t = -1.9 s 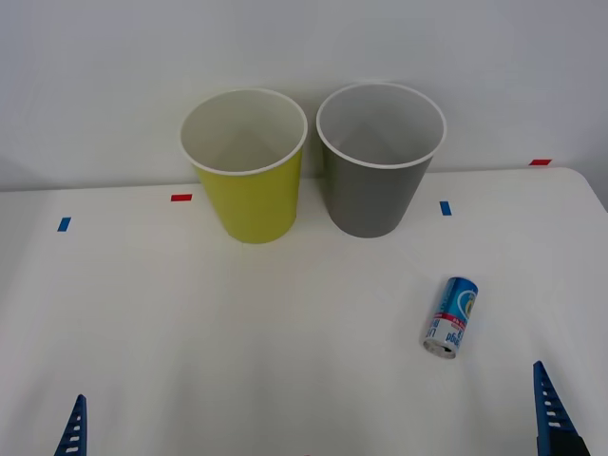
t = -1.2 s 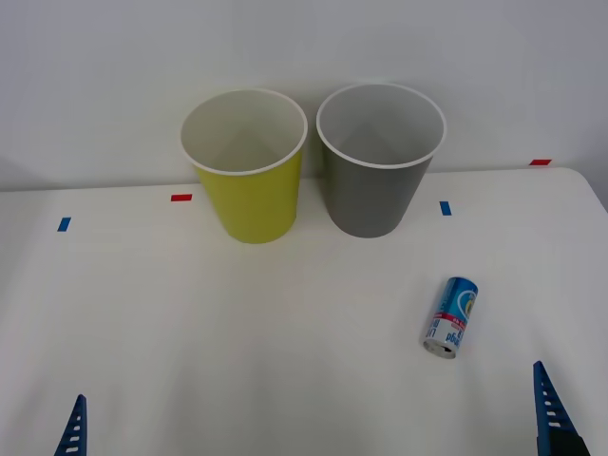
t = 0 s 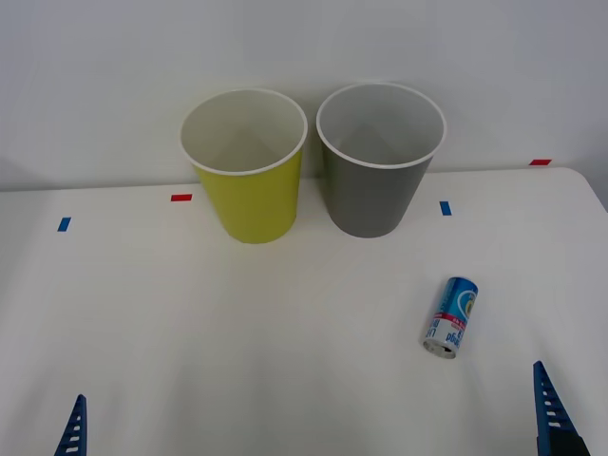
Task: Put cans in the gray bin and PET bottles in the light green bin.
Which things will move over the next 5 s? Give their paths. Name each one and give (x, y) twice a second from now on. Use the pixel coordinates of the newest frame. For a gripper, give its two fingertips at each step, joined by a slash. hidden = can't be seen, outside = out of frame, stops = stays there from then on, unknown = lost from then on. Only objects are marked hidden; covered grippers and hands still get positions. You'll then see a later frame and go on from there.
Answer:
robot's right gripper: (543, 368)/outside (536, 373)/outside (532, 357)/outside (526, 327)/(599, 340) (525, 335)/(599, 359) (519, 327)/(589, 363) (499, 308)/(566, 343) (483, 296)/(543, 330) (475, 289)/(533, 320) (477, 285)/(537, 313) (450, 281)/(506, 309)

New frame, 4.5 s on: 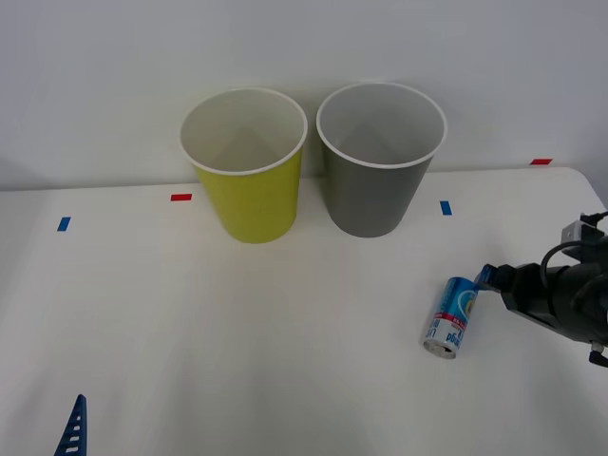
blue and white can: (450, 317) (450, 317) (450, 317) (450, 317) (450, 317) (450, 317) (450, 317) (457, 322) (456, 321) (464, 307) (482, 284)
robot's right gripper: (477, 285)/(537, 312) (449, 281)/(505, 309) (450, 285)/(505, 313) (437, 282)/(490, 309) (431, 288)/(485, 315) (432, 291)/(486, 315) (432, 294)/(485, 316) (450, 303)/(462, 308) (451, 304)/(456, 306) (450, 292)/(454, 294) (473, 262)/(477, 262)

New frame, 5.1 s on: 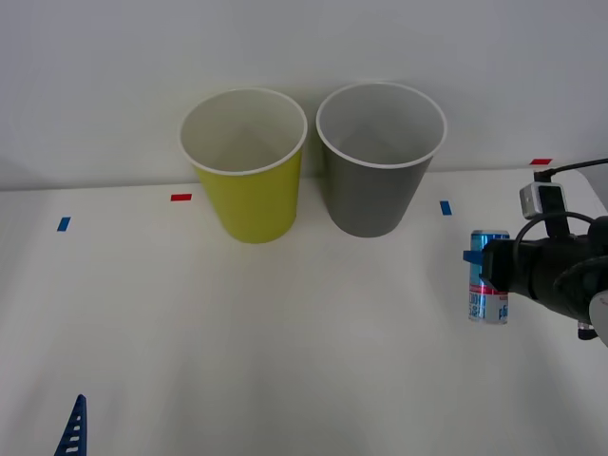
blue and white can: (489, 276) (507, 230) (531, 174) (522, 120) (478, 71) (429, 44) (406, 45) (390, 45) (388, 43) (388, 42) hidden
robot's right gripper: (477, 250)/(482, 250) (496, 201)/(500, 201) (521, 141)/(526, 141) (515, 83)/(521, 83) (471, 33)/(473, 33) (416, 11)/(418, 11) (384, 9)/(387, 8) (379, 19)/(381, 19) (383, 14)/(385, 14) (361, 19)/(402, 12) (346, 29)/(417, 16)

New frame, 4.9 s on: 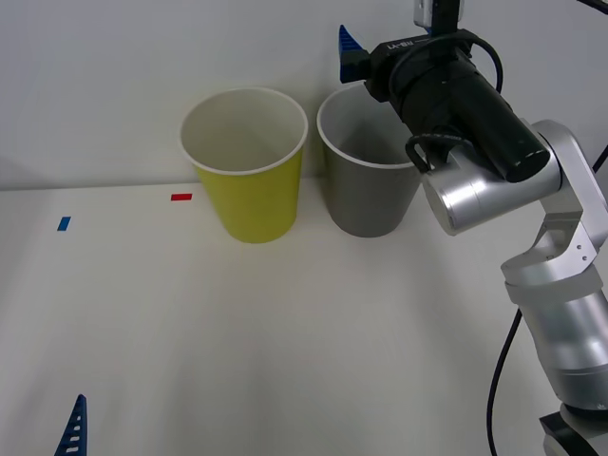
robot's right gripper: (343, 27)/(413, 13) (380, 52)/(454, 43) (447, 100)/(526, 94) (502, 150)/(588, 149) (535, 202)/outside (542, 262)/outside (550, 324)/outside (535, 362)/outside (521, 377)/outside stops

